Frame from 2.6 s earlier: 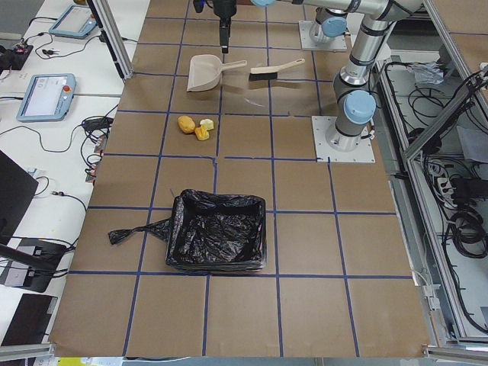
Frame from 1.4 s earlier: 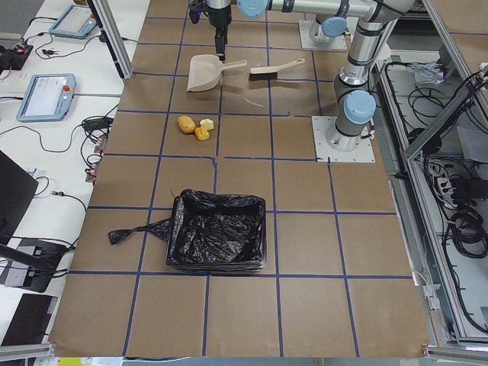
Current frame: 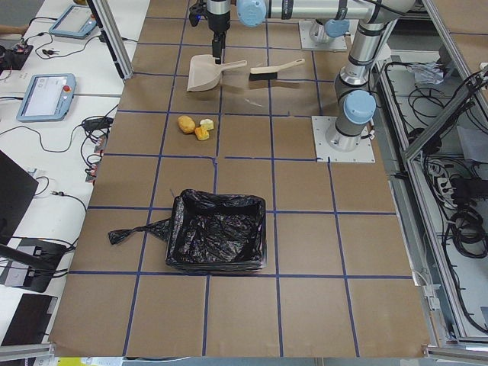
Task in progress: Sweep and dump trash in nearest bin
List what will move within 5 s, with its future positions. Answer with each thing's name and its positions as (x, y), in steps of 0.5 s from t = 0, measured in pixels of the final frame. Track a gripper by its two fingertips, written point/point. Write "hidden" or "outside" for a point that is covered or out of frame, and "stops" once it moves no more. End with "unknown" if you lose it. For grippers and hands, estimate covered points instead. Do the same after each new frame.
beige dustpan: (207, 72) (207, 72) (207, 72) (207, 72) (207, 72) (207, 72) (207, 72) (207, 72) (206, 72) (198, 65) (191, 63)
robot's left gripper: (219, 65)/(222, 50) (218, 65)/(222, 51) (219, 72)/(223, 57) (213, 72)/(217, 58) (223, 70)/(226, 57) (230, 71)/(233, 58) (236, 74)/(239, 62) (239, 74)/(240, 62) (237, 73)/(238, 63) (233, 68)/(234, 63) (219, 62)/(220, 57)
robot's right gripper: (237, 7)/outside (248, 20)/(250, 11) (271, 29)/(272, 20) (284, 38)/(285, 30) (282, 48)/(282, 39) (284, 56)/(284, 46) (287, 61)/(286, 50) (289, 64)/(286, 53) (290, 65)/(287, 55) (290, 67)/(287, 57) (288, 71)/(285, 61)

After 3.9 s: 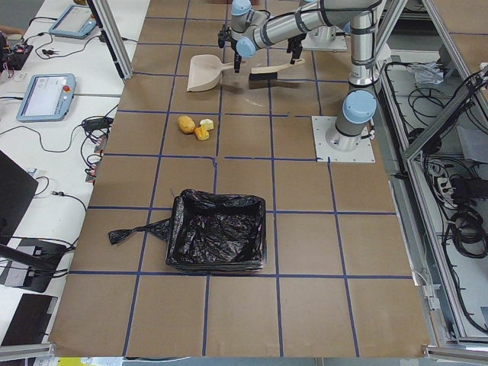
beige dustpan: (207, 72) (199, 66) (191, 61) (195, 78) (199, 95) (202, 113) (202, 136) (201, 154) stops
hand brush with black bristles: (273, 71) (273, 71) (273, 71) (273, 71) (273, 71) (272, 70) (263, 66) (251, 64) (228, 72) (211, 78) (207, 83)
robot's left gripper: (237, 74)/(239, 62) (234, 69)/(235, 64) (220, 62)/(221, 57) (216, 71)/(219, 66) (222, 94)/(227, 90) (226, 127)/(233, 123) (221, 161)/(229, 158) (213, 174)/(221, 172) (214, 178)/(222, 175) (213, 173)/(221, 169) (215, 171)/(222, 167)
robot's right gripper: (290, 65)/(287, 55) (290, 66)/(287, 56) (288, 71)/(285, 61) (288, 71)/(285, 61) (288, 71)/(285, 62) (287, 71)/(286, 68) (281, 68)/(280, 65) (268, 65)/(267, 62) (242, 76)/(241, 73) (227, 76)/(227, 73) (223, 81)/(223, 78)

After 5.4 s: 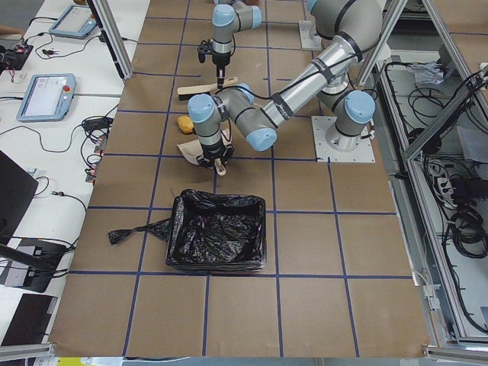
hand brush with black bristles: (203, 90) (199, 94) (196, 98) (193, 103) (195, 108) (209, 117) (221, 121) (223, 119) (214, 110) (214, 111) (219, 119)
orange-yellow potato: (185, 124) (185, 124) (185, 124) (185, 124) (186, 126) (191, 134) (194, 141) stops
robot's right gripper: (219, 89)/(219, 85) (220, 98)/(220, 95) (215, 100)/(215, 97) (210, 98)/(209, 95) (211, 105)/(210, 101) (227, 116)/(227, 113) (236, 120)/(235, 117) (241, 120)/(240, 116) (229, 99)/(228, 95) (231, 108)/(231, 104) (237, 118)/(236, 114)

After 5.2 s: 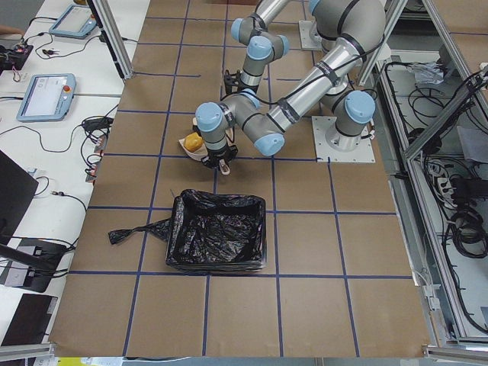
beige dustpan: (206, 145) (206, 145) (205, 145) (198, 145) (193, 152) (190, 161) (193, 179) (203, 205) (212, 230) (212, 241) (207, 240)
hand brush with black bristles: (221, 122) (214, 113) (206, 102) (197, 76) (212, 63) (236, 54) (250, 52) (258, 57) (265, 62) (268, 64) (267, 66)
orange-yellow potato: (193, 142) (192, 141) (192, 141) (185, 140) (189, 152) (195, 168) (204, 188) (215, 212) (225, 237) (222, 241) (214, 235)
orange bread piece: hidden hidden hidden (198, 130) (198, 138) (198, 150) (203, 168) (213, 192) (222, 216) (222, 224) (219, 221)
pale yellow chunk: hidden hidden hidden hidden hidden (210, 161) (216, 174) (227, 198) (237, 222) hidden hidden
robot's left gripper: (220, 169)/(227, 166) (220, 169)/(227, 166) (219, 169)/(226, 166) (216, 170)/(223, 167) (213, 170)/(220, 167) (220, 187)/(227, 182) (234, 209)/(240, 202) (250, 237)/(257, 229) (259, 263)/(266, 255) (250, 267)/(257, 259) (240, 260)/(249, 254)
robot's right gripper: (238, 120)/(238, 116) (236, 115)/(235, 111) (226, 100)/(225, 96) (212, 73)/(211, 69) (227, 56)/(227, 52) (253, 49)/(253, 45) (272, 55)/(272, 51) (281, 65)/(281, 61) stops

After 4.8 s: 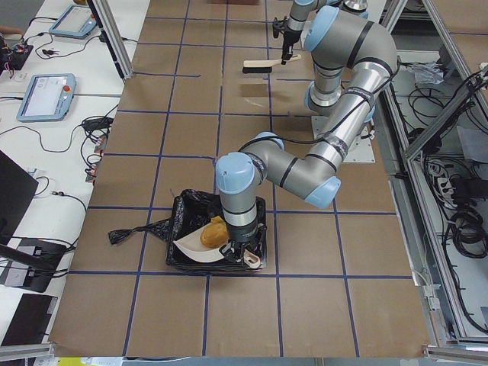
beige dustpan: (208, 242) (205, 239) (203, 235) (197, 217) (190, 187) (183, 159) (175, 134) (168, 110) (168, 94) (171, 84) (174, 75)
orange-yellow potato: (214, 235) hidden hidden hidden hidden (209, 222) stops
orange bread piece: (219, 221) hidden hidden hidden hidden (213, 237) stops
robot's left gripper: (243, 263)/(251, 256) (233, 255)/(243, 250) (228, 255)/(238, 250) (239, 254)/(250, 249) (233, 218)/(243, 213) (202, 172)/(212, 169) (198, 148)/(206, 145) (194, 120)/(201, 116) (198, 107)/(203, 102) (201, 90)/(204, 85) (206, 79)/(209, 75)

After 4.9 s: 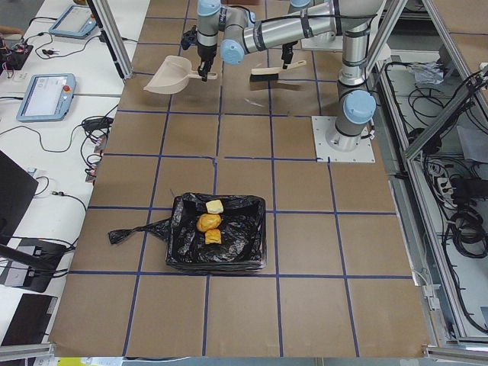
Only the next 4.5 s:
beige dustpan: (173, 75) (178, 73) (184, 70) (188, 68) stops
robot's left gripper: (205, 82)/(207, 77) (208, 75)/(210, 71) (210, 74)/(212, 69) (218, 72)/(219, 68) (220, 73)/(222, 68) (217, 74)/(220, 63) (216, 75)/(221, 62) (227, 63)/(230, 49) (233, 57)/(235, 42) (234, 55)/(236, 40)
robot's right gripper: (283, 70)/(282, 61) (274, 55)/(272, 44) (262, 15)/(261, 5) outside outside outside outside outside stops

